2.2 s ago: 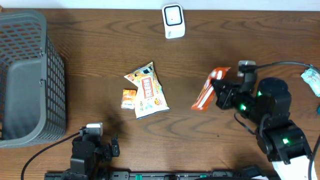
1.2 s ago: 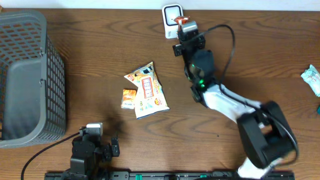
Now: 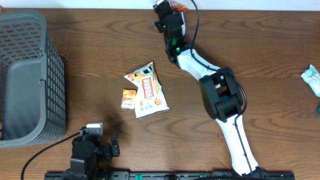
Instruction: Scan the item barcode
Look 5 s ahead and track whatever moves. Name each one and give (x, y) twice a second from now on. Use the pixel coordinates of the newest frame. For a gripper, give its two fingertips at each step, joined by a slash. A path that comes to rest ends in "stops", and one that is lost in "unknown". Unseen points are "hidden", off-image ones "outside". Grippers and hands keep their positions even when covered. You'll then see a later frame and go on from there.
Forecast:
red snack bar: (177, 7) (172, 14) (172, 12) (175, 12) hidden hidden (300, 70) stops
robot's right gripper: (166, 5)/(166, 5) (161, 14)/(161, 14) (159, 7)/(159, 7) (179, 13)/(179, 13) (265, 24)/(265, 24) (305, 57)/(316, 60) (272, 31)/(296, 39) (167, 48)/(189, 49) (135, 94)/(155, 87) (156, 91)/(156, 91) (148, 98)/(148, 98)

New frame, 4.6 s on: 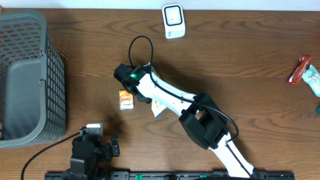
cream-coloured chip bag: (153, 91) (150, 94) (146, 91) (146, 84) (154, 81) (163, 84) (173, 89) (182, 93) (190, 64) (174, 28) (169, 14)
robot's right gripper: (157, 92)/(157, 92) (149, 98)/(149, 98) (142, 95)/(142, 95) (140, 91)/(140, 91) (155, 82)/(155, 82) (154, 83)/(154, 83) (155, 84)/(155, 84) (180, 96)/(180, 96) (188, 66)/(188, 66) (171, 27)/(171, 27) (166, 7)/(166, 7)

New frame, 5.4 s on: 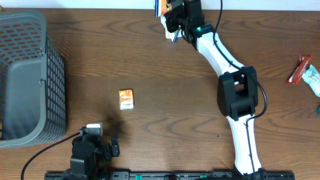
red snack bar: (300, 70) (300, 70) (300, 70) (305, 75) (309, 79) stops
cream-coloured chip bag: (169, 12) (191, 20) (229, 32) (275, 51) (292, 62) stops
robot's right gripper: (166, 13)/(166, 13) (173, 26)/(173, 26) (239, 27)/(239, 27) (281, 55)/(281, 55) (289, 45)/(314, 52) (236, 10)/(258, 22) (146, 64)/(169, 72) (139, 100)/(139, 100) (126, 95)/(126, 95) (126, 98)/(127, 98) (129, 99)/(129, 99)

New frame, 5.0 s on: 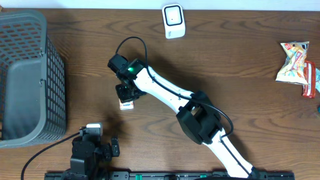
small orange packet: (126, 100) (133, 98) hidden hidden hidden (139, 92) (139, 92) (139, 92) (139, 93) (140, 95) (141, 97)
robot's right gripper: (129, 99)/(129, 99) (131, 82)/(132, 81) (125, 110)/(125, 110) (150, 94)/(150, 94) (158, 90)/(158, 90) (148, 93)/(160, 93) (138, 87)/(150, 89) (135, 89)/(144, 90) (136, 93)/(144, 94) (139, 96)/(139, 96) (144, 94)/(144, 94)

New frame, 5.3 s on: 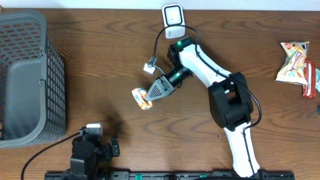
small orange packet: (142, 98) (147, 110) (150, 114) (156, 106) (165, 93) hidden hidden hidden (212, 18) (242, 36) (273, 55)
robot's right gripper: (146, 100)/(146, 100) (151, 112)/(151, 112) (153, 115)/(153, 115) (161, 115)/(161, 115) (168, 88)/(168, 88) (180, 37)/(180, 37) (185, 13)/(185, 13) (185, 15)/(185, 15) (194, 20)/(194, 20) (254, 29)/(254, 29) (280, 55)/(285, 54)

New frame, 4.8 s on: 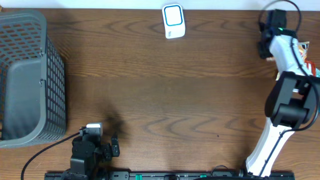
robot's right gripper: (277, 50)/(278, 50) (270, 53)/(296, 52) (283, 16)/(319, 20) (297, 92)/outside outside outside (251, 106)/(289, 101) (237, 96)/(268, 94) (232, 101)/(259, 101) stops

